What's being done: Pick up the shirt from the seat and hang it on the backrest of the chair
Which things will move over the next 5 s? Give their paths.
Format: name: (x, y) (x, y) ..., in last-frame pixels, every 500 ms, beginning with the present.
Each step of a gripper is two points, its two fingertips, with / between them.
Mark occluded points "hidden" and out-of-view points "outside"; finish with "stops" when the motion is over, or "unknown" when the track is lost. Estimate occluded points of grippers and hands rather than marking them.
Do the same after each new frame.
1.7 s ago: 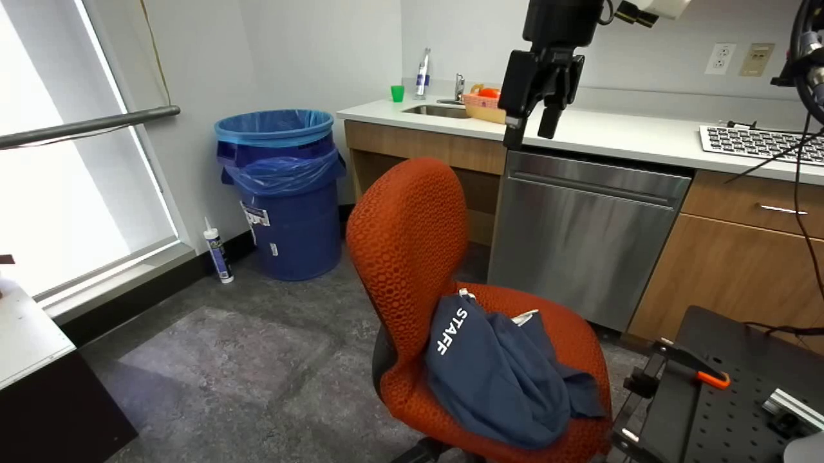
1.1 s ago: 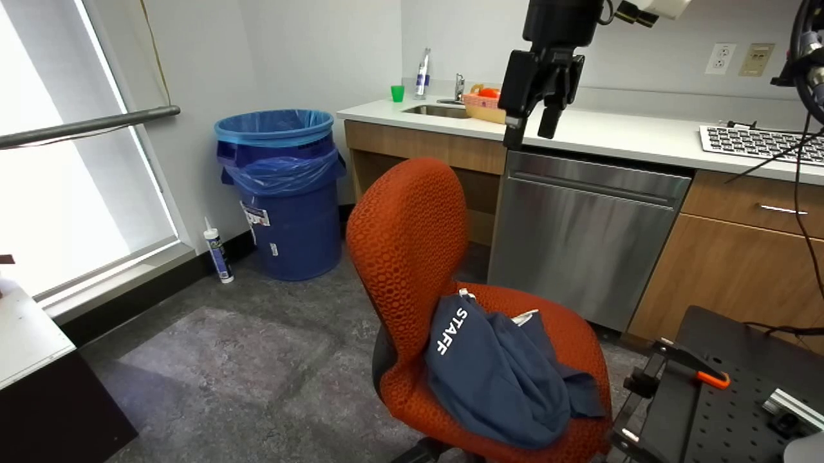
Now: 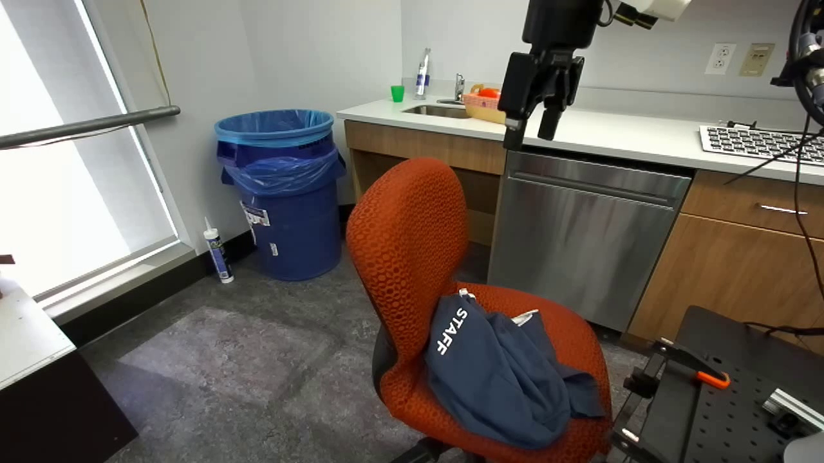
gripper: (544, 136)/(513, 147) (537, 147)/(505, 159) (515, 172)/(483, 186) (511, 206)/(481, 225) (515, 229)/(490, 252) (514, 249)/(490, 272) (512, 246)/(488, 269) (508, 257)/(485, 281) (505, 286)/(482, 311) (482, 300)/(460, 325) (476, 314)/(458, 333)

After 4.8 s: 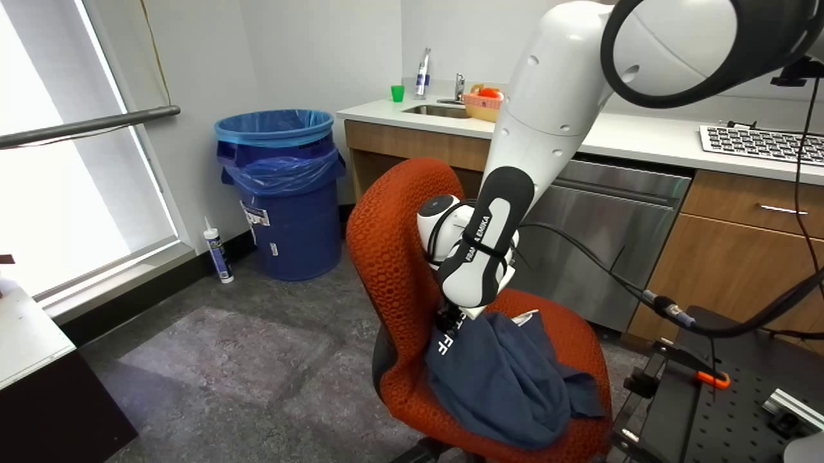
navy STAFF shirt: (503, 374) (503, 373) (502, 372) (499, 364) (493, 348) (487, 330) (482, 316) stops
gripper: (478, 308)/(455, 332) (469, 312)/(459, 323) (462, 283)/(461, 283) (466, 255)/(466, 256) (434, 222)/(433, 222) (413, 175)/(412, 175) (400, 141)/(399, 141) (392, 143)/(392, 144) (388, 158)/(388, 158) (389, 167)/(388, 167) (392, 166)/(380, 172)

